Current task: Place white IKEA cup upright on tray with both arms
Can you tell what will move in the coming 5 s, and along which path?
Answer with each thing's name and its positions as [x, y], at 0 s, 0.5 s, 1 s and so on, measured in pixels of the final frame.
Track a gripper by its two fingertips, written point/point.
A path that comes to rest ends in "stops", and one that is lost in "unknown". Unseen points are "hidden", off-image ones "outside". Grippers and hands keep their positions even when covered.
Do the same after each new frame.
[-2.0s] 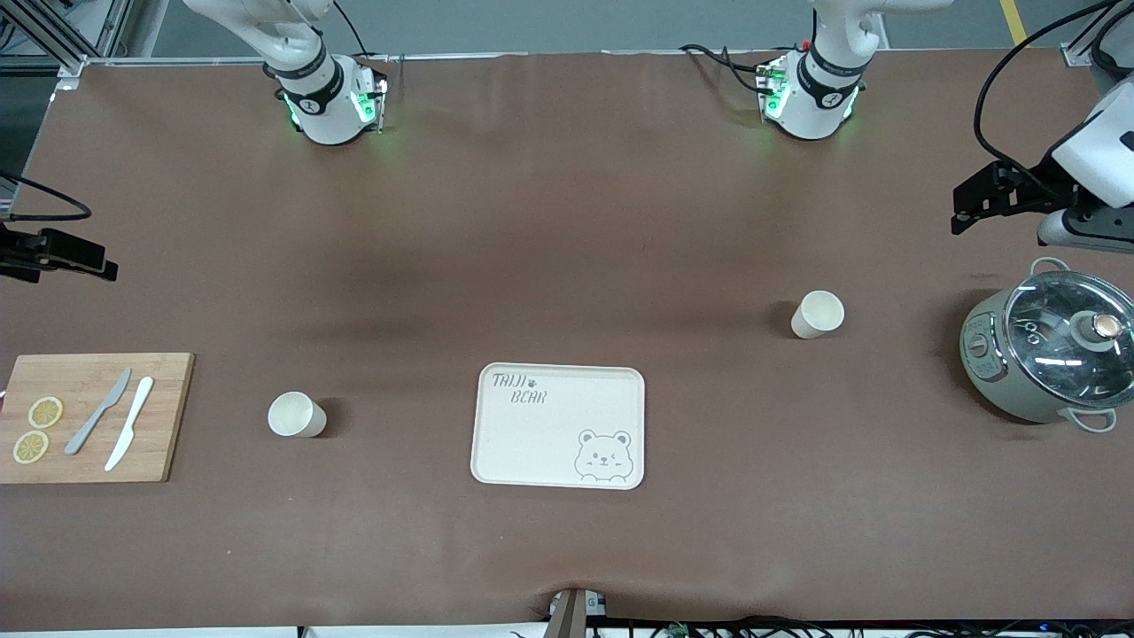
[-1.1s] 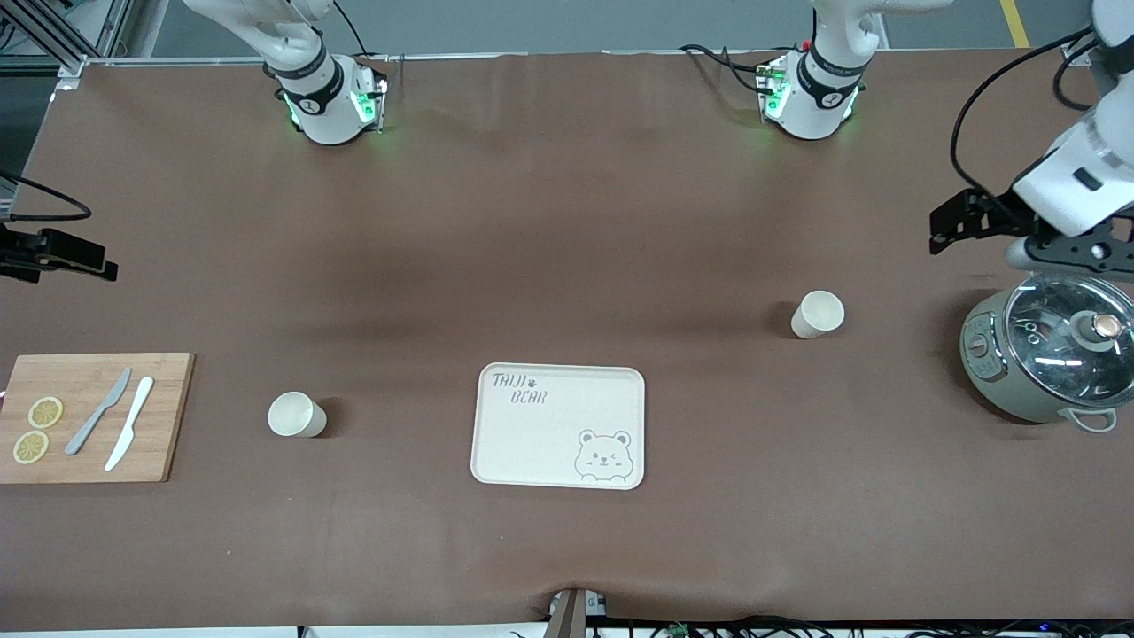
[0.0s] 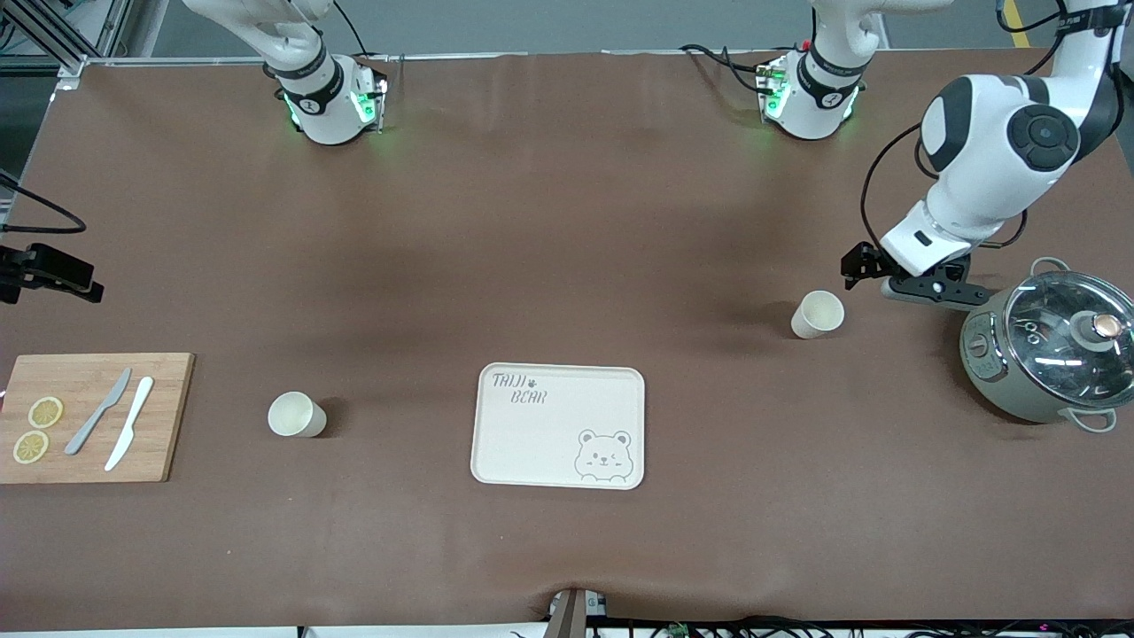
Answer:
white cup: [817, 315] [817, 315] [817, 315] [819, 316] [821, 317] [823, 320] [807, 335] [747, 347] [675, 357] [628, 364] [614, 386]
robot's left gripper: [850, 286]/[906, 295] [834, 303]/[885, 310] [821, 319]/[869, 326] [815, 321]/[861, 327] [827, 326]/[846, 329] [837, 328]/[839, 328] [828, 342]/[831, 342] [746, 355]/[748, 355] [686, 359]/[689, 359] [643, 368]/[645, 368] [629, 394]/[632, 394]
robot's right gripper: [22, 297]/[99, 295] [19, 297]/[96, 296] [11, 290]/[88, 291] [9, 287]/[86, 289] [24, 284]/[99, 284] [26, 284]/[100, 283] [26, 284]/[100, 284] [15, 295]/[90, 294] [4, 321]/[81, 321] [32, 334]/[105, 333] [116, 381]/[182, 376]

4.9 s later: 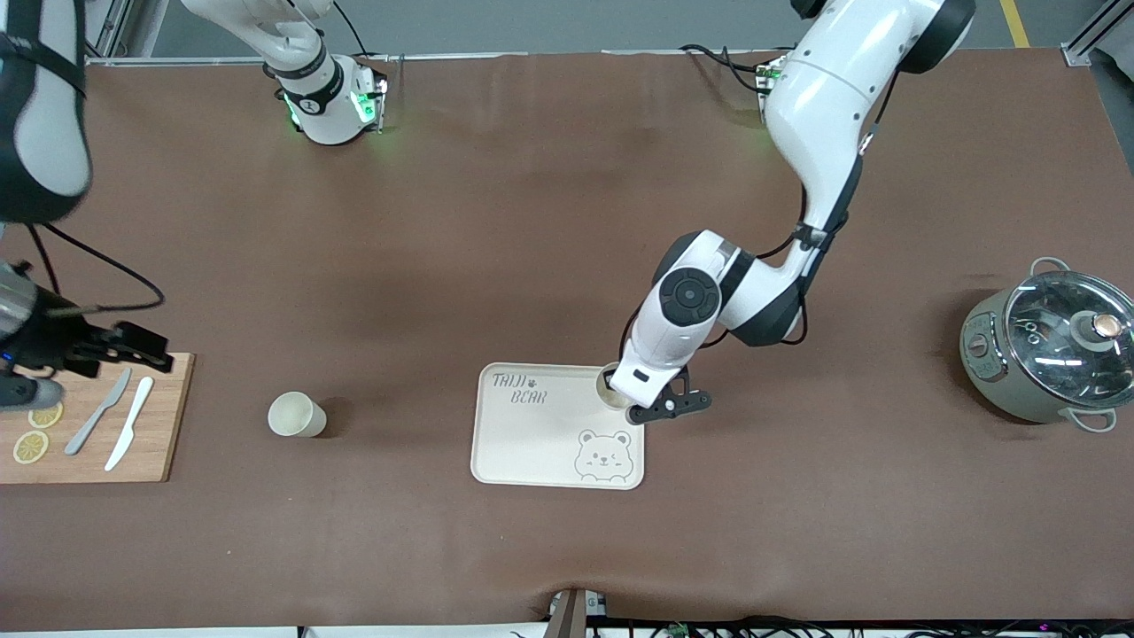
robot's left gripper: [631, 391]/[634, 390] [621, 408]/[623, 407] [614, 407]/[623, 406] [603, 407]/[646, 399] [617, 391]/[665, 380] [624, 376]/[675, 364] [688, 370]/[746, 361] [800, 361]/[865, 356] [892, 339]/[963, 336] [921, 281]/[998, 280] [981, 236]/[1064, 236]
robot's right gripper: [104, 373]/[171, 368] [171, 424]/[229, 417] [218, 449]/[273, 438] [217, 451]/[269, 434] [214, 456]/[265, 434] [229, 455]/[277, 431] [238, 449]/[284, 423] [247, 448]/[293, 423] [252, 449]/[297, 423] [255, 449]/[299, 424] [273, 443]/[291, 433]

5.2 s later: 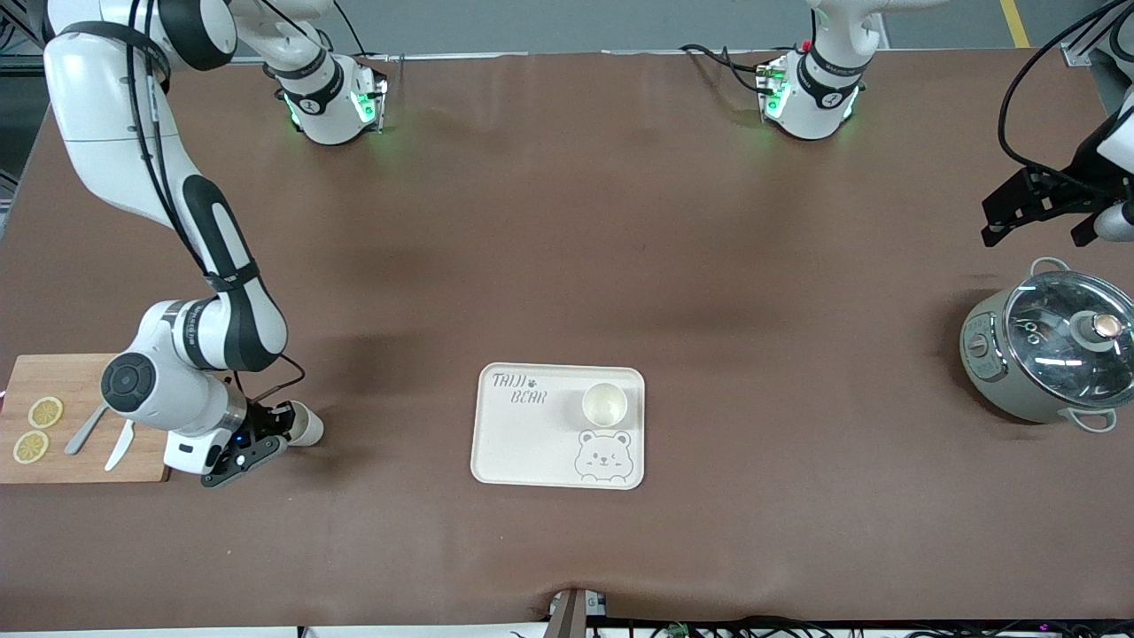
white cup: [296, 424] [298, 424] [307, 424] [358, 420] [438, 408] [471, 407] [501, 406] [516, 407] stops
robot's left gripper: [989, 241]/[1072, 241] [1002, 266]/[1087, 270] [1007, 264]/[1091, 273] [998, 255]/[1079, 267] [991, 241]/[1069, 253] [1010, 242]/[1093, 251] stops
robot's right gripper: [280, 439]/[285, 437] [284, 439]/[287, 438] [293, 435]/[295, 434] [339, 429]/[341, 428] [425, 408]/[427, 408] [466, 407]/[469, 408] [500, 407]/[502, 407] [505, 410]/[507, 411] [507, 411]/[509, 411] [495, 410]/[517, 414] [482, 407]/[526, 414]

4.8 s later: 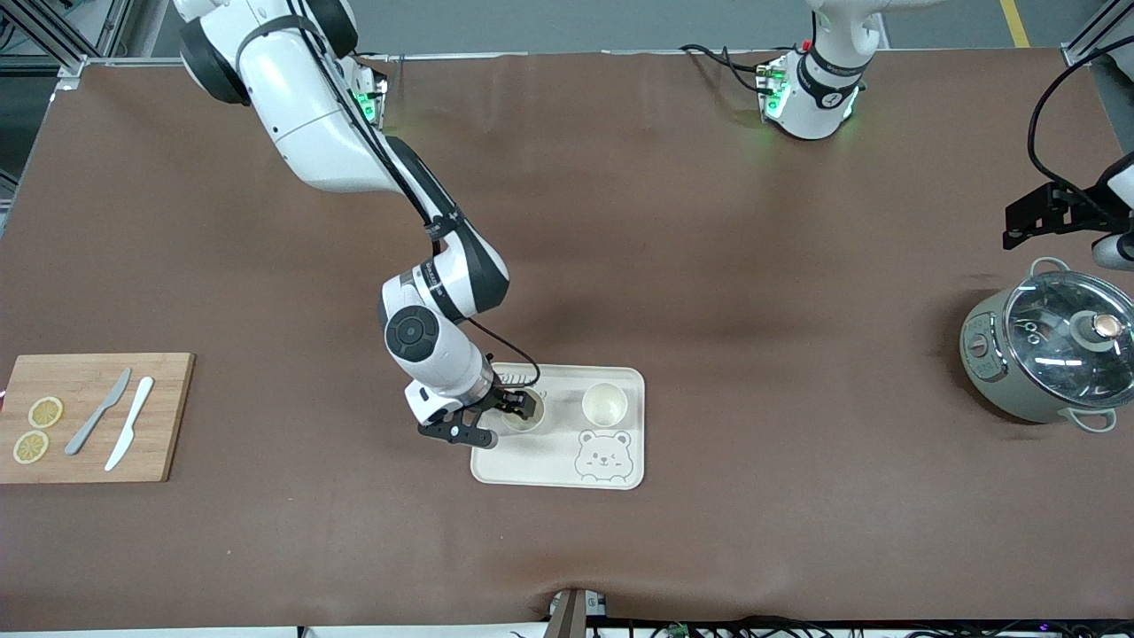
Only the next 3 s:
robot's right gripper: [485, 408]/[525, 414] [482, 407]/[527, 414] [477, 401]/[524, 408] [393, 363]/[449, 373] [214, 337]/[275, 344] [90, 323]/[150, 328] [76, 323]/[142, 327]

